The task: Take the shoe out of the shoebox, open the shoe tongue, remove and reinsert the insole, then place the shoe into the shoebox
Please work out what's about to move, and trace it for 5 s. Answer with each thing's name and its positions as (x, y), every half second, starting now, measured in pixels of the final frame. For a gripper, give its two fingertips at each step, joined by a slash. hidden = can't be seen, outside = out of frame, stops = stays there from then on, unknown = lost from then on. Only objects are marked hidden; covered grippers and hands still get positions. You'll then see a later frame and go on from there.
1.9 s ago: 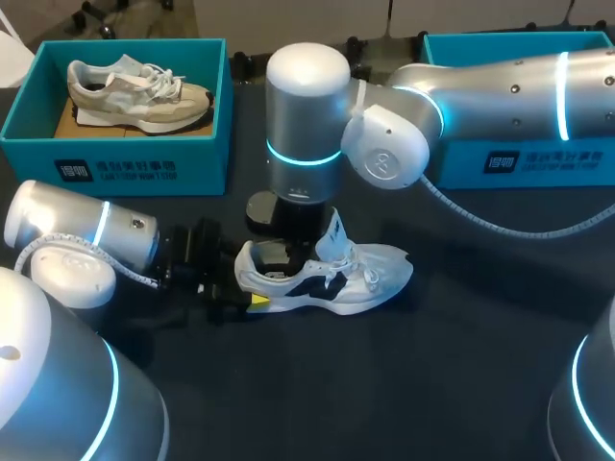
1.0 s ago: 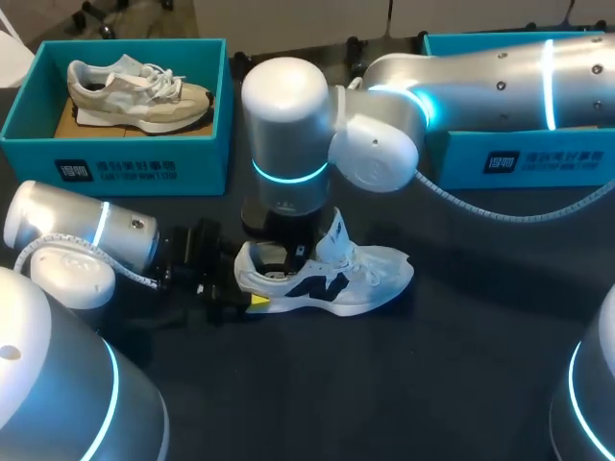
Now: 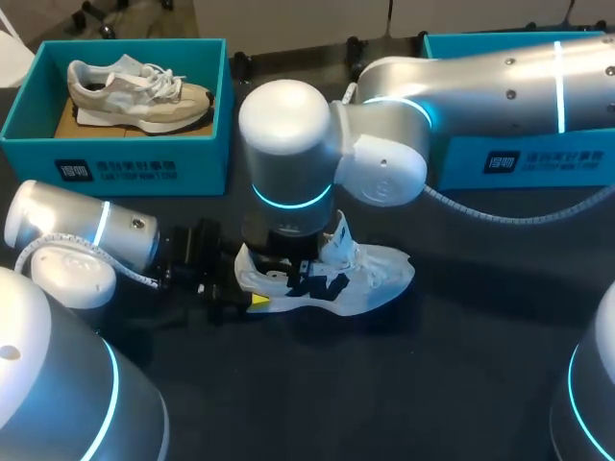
black insole: (322, 284) (324, 279) (324, 274) (320, 266) (308, 259) (297, 254) (293, 253) stops
robot's right gripper: (306, 276)/(306, 276) (306, 263)/(306, 263) (310, 254)/(310, 254) (320, 242)/(320, 242) (301, 235)/(301, 235) (282, 230)/(282, 230) (283, 236)/(285, 212) (285, 247)/(287, 221) (273, 257)/(274, 237) (267, 260)/(268, 247) (264, 249)/(264, 248)

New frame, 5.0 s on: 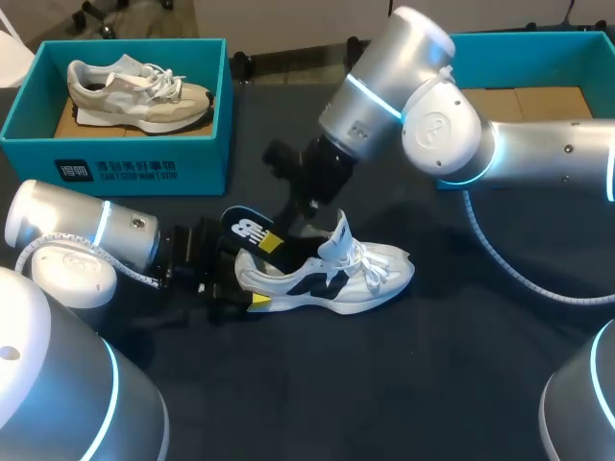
black insole: (292, 251) (273, 227) (262, 208) (259, 202) (258, 181) (265, 142) (273, 113) (283, 96) (308, 85) (352, 82) (387, 87)
robot's right gripper: (264, 249)/(264, 248) (238, 211)/(238, 210) (221, 175)/(221, 174) (225, 180)/(225, 179) (227, 158)/(227, 157) (245, 106)/(245, 106) (253, 70)/(252, 70) (254, 68)/(254, 67) (284, 41)/(284, 41) (341, 9)/(341, 9) (359, 41)/(359, 41)

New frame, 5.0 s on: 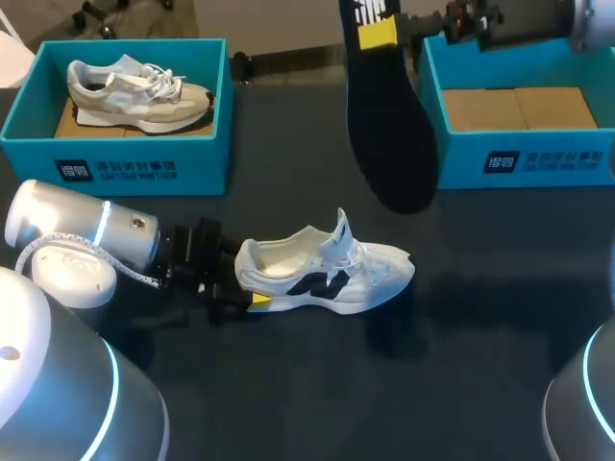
black insole: (387, 87) (392, 94) (420, 88) (391, 127) (412, 107) (412, 102) (408, 101) (414, 105) stops
robot's left gripper: (268, 264)/(269, 300) (268, 264)/(269, 300) (268, 264)/(269, 300) (268, 264)/(269, 300) (268, 264)/(269, 300) (268, 264)/(269, 300) (268, 264)/(269, 300) (268, 264)/(269, 300) (265, 265)/(265, 302) (263, 264)/(263, 301) (252, 261)/(252, 297)
robot's right gripper: (359, 41)/(359, 41) (363, 48)/(363, 48) (385, 33)/(385, 34) (359, 71)/(359, 72) (382, 53)/(382, 54) (383, 47)/(383, 48) (380, 47)/(380, 48) (386, 48)/(386, 49) stops

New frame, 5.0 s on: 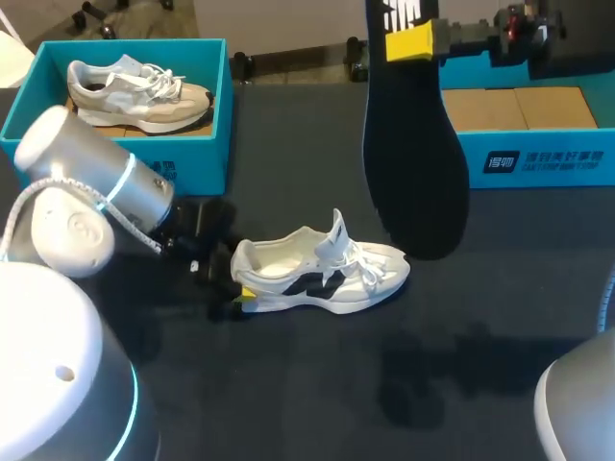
robot's left gripper: (252, 261)/(252, 297) (253, 254)/(253, 289) (251, 253)/(251, 289) (251, 244)/(252, 280) (248, 234)/(250, 271) (245, 224)/(248, 264) (240, 219)/(243, 261) (240, 219)/(244, 261) (254, 207)/(255, 246) (276, 207)/(275, 246) (302, 212)/(303, 248)

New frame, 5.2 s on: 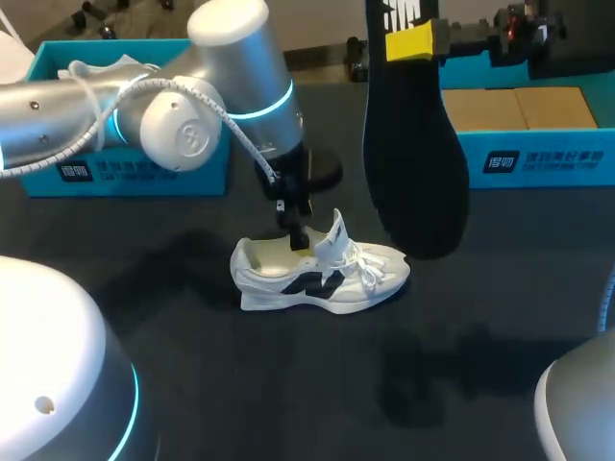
white sneaker with black logo: (320, 272) (320, 272) (318, 270) (308, 260) (301, 251) (297, 247) (298, 244) (306, 238) (327, 240) (332, 254) (331, 264)
robot's left gripper: (306, 217)/(306, 252) (307, 230)/(306, 259) (307, 247)/(306, 251) (300, 234)/(299, 235) (301, 226)/(299, 226) (301, 225)/(299, 225) (304, 223)/(301, 223) (314, 216)/(312, 216) (338, 221)/(336, 220) (345, 239)/(343, 238) (343, 247)/(341, 247)

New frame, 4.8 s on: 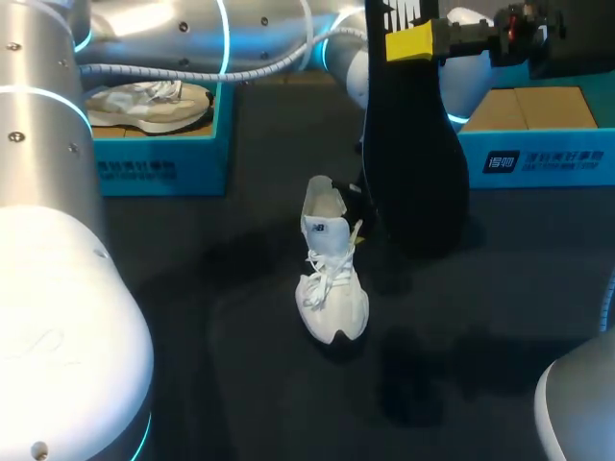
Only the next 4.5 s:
black insole: (414, 106) (414, 106) (414, 106) (414, 106) (420, 89) (504, 77) (506, 86) (508, 96) (493, 83) (479, 70)
robot's left gripper: (343, 244)/(340, 243) (357, 249)/(338, 243) (375, 204)/(328, 198) (386, 154)/(332, 157) (403, 106)/(343, 120) (402, 108)/(342, 122) (405, 103)/(347, 119) (400, 61)/(344, 93) (385, 37)/(337, 82) (382, 11)/(350, 72)
robot's right gripper: (387, 51)/(387, 52) (387, 51)/(387, 52) (387, 51)/(387, 51) (387, 51)/(387, 52) (397, 32)/(397, 33) (478, 14)/(478, 15) (497, 30)/(496, 32) (498, 40)/(498, 42) (469, 36)/(469, 38) (463, 25)/(463, 27)

